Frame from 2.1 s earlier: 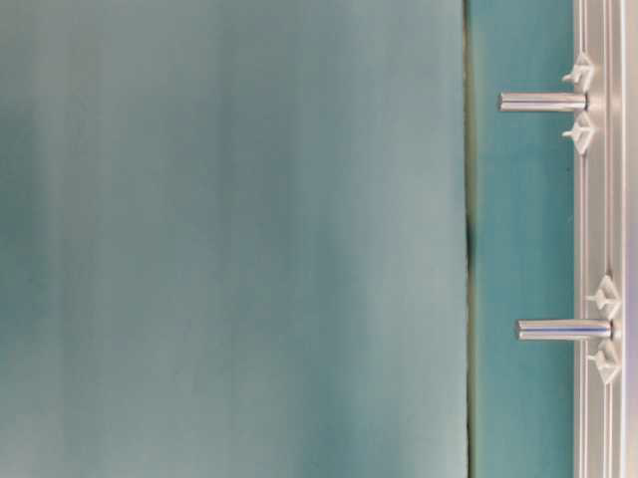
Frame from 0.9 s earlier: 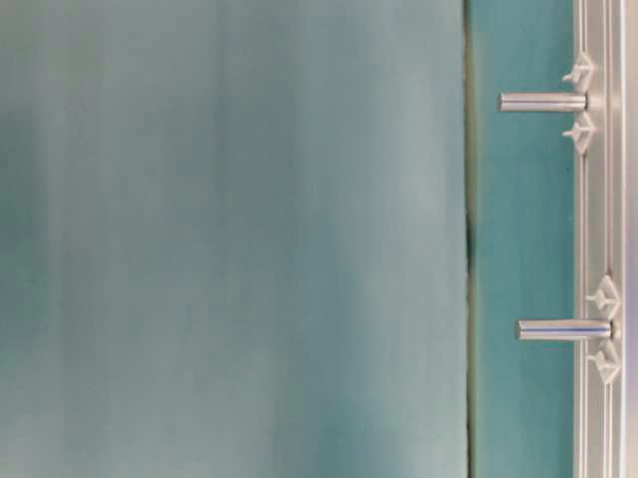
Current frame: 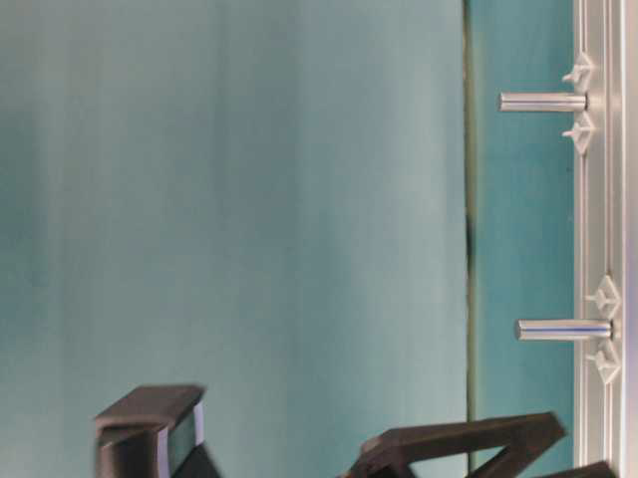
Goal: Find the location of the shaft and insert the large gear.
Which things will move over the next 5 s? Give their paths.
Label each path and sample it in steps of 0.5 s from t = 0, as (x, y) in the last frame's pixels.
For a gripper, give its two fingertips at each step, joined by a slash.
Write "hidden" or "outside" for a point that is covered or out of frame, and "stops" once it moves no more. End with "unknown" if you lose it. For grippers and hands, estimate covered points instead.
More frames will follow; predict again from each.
robot's left gripper: (508, 376)/(566, 433) (608, 315)/outside outside outside outside outside outside outside outside outside (626, 277)/outside

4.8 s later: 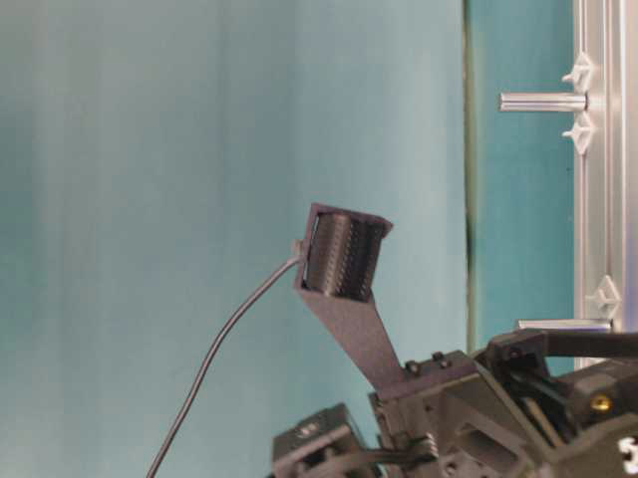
large blue gear: hidden (562, 249) (487, 170) (482, 113) (498, 95) (499, 93) (508, 89) (497, 88) (495, 83) (493, 105) (502, 107)
robot's left gripper: outside (482, 204)/(533, 209) (363, 141)/(394, 126) (402, 101)/(441, 77) (418, 82)/(458, 55) (424, 81)/(462, 52) (441, 70)/(476, 35) (437, 105)/(469, 73) (460, 129)/(495, 101) (464, 145)/(502, 121) (469, 119)/(509, 93)

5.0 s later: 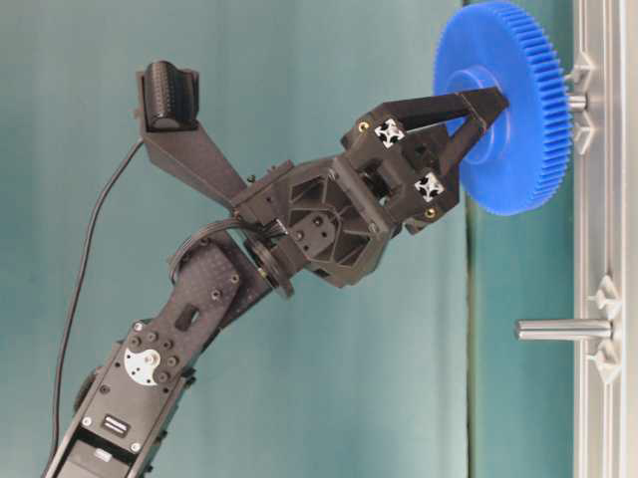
large blue gear: (502, 108) (501, 104) (499, 101) (499, 99) (499, 100) (499, 100) (499, 100) (537, 100) (557, 100) (566, 101) (566, 101)
robot's left gripper: (469, 119)/(510, 94) (442, 92)/(476, 60) (434, 83)/(467, 49) (431, 81)/(464, 47) (429, 85)/(469, 45) (402, 57)/(438, 13) (385, 92)/(412, 57) (411, 103)/(442, 71) (412, 118)/(441, 86) (364, 132)/(388, 105) (299, 196)/(303, 174)

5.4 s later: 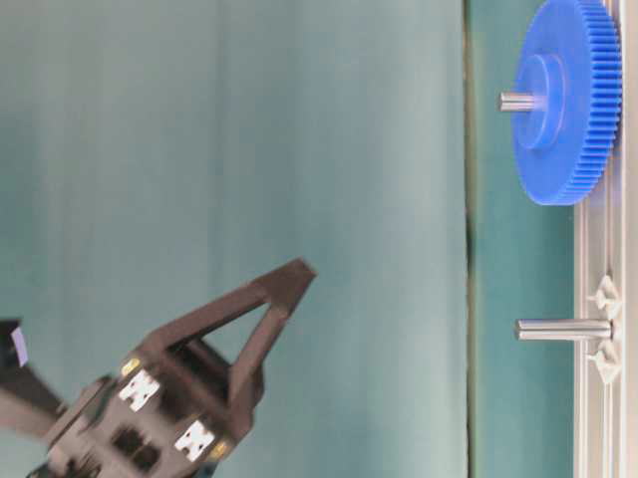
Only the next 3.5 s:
robot's left gripper: (265, 245)/(263, 237) (257, 269)/(253, 269) (261, 270)/(257, 271) (263, 272)/(260, 273) (265, 271)/(261, 272) (272, 274)/(270, 275) (277, 273)/(277, 274) (281, 274)/(281, 276)

